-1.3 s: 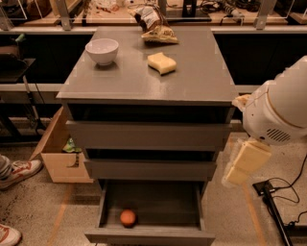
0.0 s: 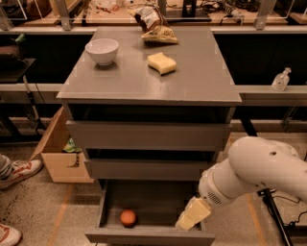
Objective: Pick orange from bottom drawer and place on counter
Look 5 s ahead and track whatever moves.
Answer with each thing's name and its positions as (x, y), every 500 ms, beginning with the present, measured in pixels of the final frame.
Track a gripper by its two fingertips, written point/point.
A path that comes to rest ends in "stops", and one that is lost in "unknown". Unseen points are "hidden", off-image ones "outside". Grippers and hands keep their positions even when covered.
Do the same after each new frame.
gripper with yellow fingers: (177, 227)/(202, 173) (164, 228)/(192, 180) (157, 227)/(186, 185) (152, 225)/(181, 189) (148, 223)/(176, 194) (138, 221)/(165, 194) (129, 221)/(155, 194) (128, 220)/(154, 194) (125, 220)/(150, 194) (119, 221)/(143, 195) (115, 222)/(138, 196)

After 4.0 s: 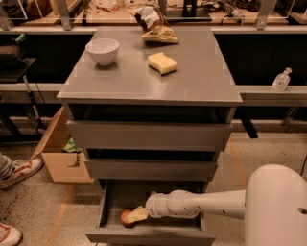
orange: (128, 218) (128, 218) (128, 218) (128, 218) (128, 218) (128, 218) (128, 218) (128, 217) (129, 214) (130, 212) (132, 209)
gripper with yellow fingers: (125, 220)/(150, 194) (119, 221)/(143, 195) (115, 222)/(138, 196) (115, 221)/(138, 196) (114, 221)/(137, 197) (114, 221)/(137, 197) (115, 221)/(137, 198) (117, 221)/(137, 199) (119, 218)/(135, 201) (122, 216)/(134, 202) (124, 214)/(134, 201)

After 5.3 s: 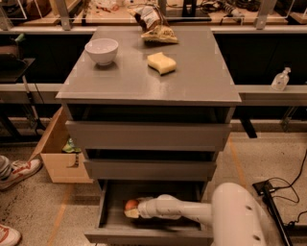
orange: (132, 208) (134, 207) (134, 207) (137, 207) (141, 206) (142, 205) (147, 199) (154, 194) (157, 189) (159, 186) (159, 185)
gripper with yellow fingers: (125, 212)/(135, 199) (126, 212)/(136, 198) (126, 211)/(137, 198) (129, 212)/(140, 198) (132, 213)/(143, 197) (133, 212)/(144, 195) (138, 207)/(150, 189) (144, 201)/(156, 183) (146, 197)/(159, 178) (148, 194)/(161, 175) (148, 193)/(161, 173)

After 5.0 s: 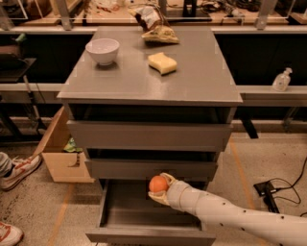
orange: (159, 185) (162, 177) (161, 172) (167, 167) (176, 153) (181, 137) (180, 134) (181, 113) (182, 91) (183, 78) (180, 72)
gripper with yellow fingers: (148, 193)/(161, 173) (151, 186)/(163, 165) (150, 183)/(161, 159) (156, 178)/(167, 153) (163, 164)/(176, 139) (168, 149)/(180, 121) (166, 145)/(179, 118) (168, 125)/(181, 98) (169, 104)/(181, 76) (171, 92)/(182, 64) (169, 84)/(180, 58)

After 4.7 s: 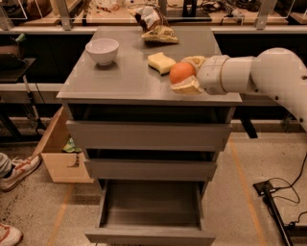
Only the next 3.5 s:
orange: (183, 74) (179, 70) (178, 69) (178, 69) (176, 70) stops
gripper with yellow fingers: (171, 87)/(182, 60) (168, 82)/(179, 57) (167, 80)/(178, 56) (166, 79)/(178, 57) (165, 81)/(177, 58) (164, 83)/(177, 59) (164, 88)/(181, 54) (164, 93)/(186, 49)

